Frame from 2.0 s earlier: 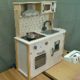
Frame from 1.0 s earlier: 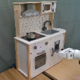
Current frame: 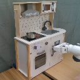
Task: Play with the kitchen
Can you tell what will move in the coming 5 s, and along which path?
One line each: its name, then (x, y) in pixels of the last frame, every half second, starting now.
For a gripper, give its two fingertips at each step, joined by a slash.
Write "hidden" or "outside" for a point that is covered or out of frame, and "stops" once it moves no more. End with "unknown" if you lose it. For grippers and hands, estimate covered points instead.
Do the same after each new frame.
gripper: (53, 46)/(57, 44) (53, 41)/(58, 40) (54, 36)/(59, 35) (54, 32)/(59, 31) (56, 27)/(60, 26) (57, 24)/(61, 23) (58, 20)/(62, 20) (59, 18)/(63, 17) (59, 16)/(63, 15) (59, 14)/(63, 13) (57, 13)/(62, 12)

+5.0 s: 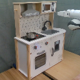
gripper: (57, 13)/(62, 12) (55, 11)/(59, 11) (53, 10)/(57, 10) (51, 10)/(55, 10) (49, 11)/(52, 10) (47, 11)/(51, 10) (46, 12)/(50, 11) (45, 11)/(50, 11) (44, 10)/(48, 10) (43, 10)/(47, 10) (42, 10)/(46, 10)

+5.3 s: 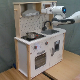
white toy microwave door: (48, 7) (48, 7) (49, 7) (50, 7) (50, 8) (51, 8) (52, 8) stops
gripper: (42, 10)/(46, 10) (44, 10)/(44, 10) (45, 10)/(45, 10) (46, 10)/(46, 10) (47, 10)/(47, 10) (48, 10)/(48, 10) (50, 10)/(50, 10) (49, 10)/(51, 10) (49, 9)/(52, 9) (53, 3)/(56, 3) outside

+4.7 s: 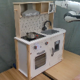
gripper: (54, 1)/(58, 1) outside outside outside/(58, 0) outside/(57, 2) outside/(55, 4) (52, 1)/(54, 5) (51, 2)/(53, 7) (50, 3)/(52, 8) (50, 4)/(51, 9) (49, 4)/(50, 10)

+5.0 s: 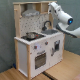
white toy microwave door: (52, 8) (52, 8) (52, 8) (52, 8) (52, 8) (52, 8) (52, 8) (52, 8) (52, 8) (53, 8) (54, 8)
gripper: (49, 4)/(50, 10) (49, 5)/(49, 11) (48, 4)/(48, 11) (47, 4)/(47, 11) (46, 4)/(46, 11) (45, 4)/(44, 11) (44, 4)/(44, 11) (44, 7)/(44, 7) (45, 8)/(45, 8) (48, 7)/(48, 7) (52, 8)/(52, 8)

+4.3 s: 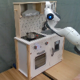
white toy microwave door: (52, 8) (54, 8) (56, 8) (57, 8) stops
gripper: (46, 8)/(46, 8) (51, 8)/(51, 8) (54, 9)/(54, 9) (51, 6)/(51, 11) (51, 4)/(50, 12) (48, 5)/(48, 12) (47, 6)/(47, 13) (47, 7)/(48, 14) (46, 9)/(48, 15) (45, 11)/(48, 16) (44, 14)/(47, 19)

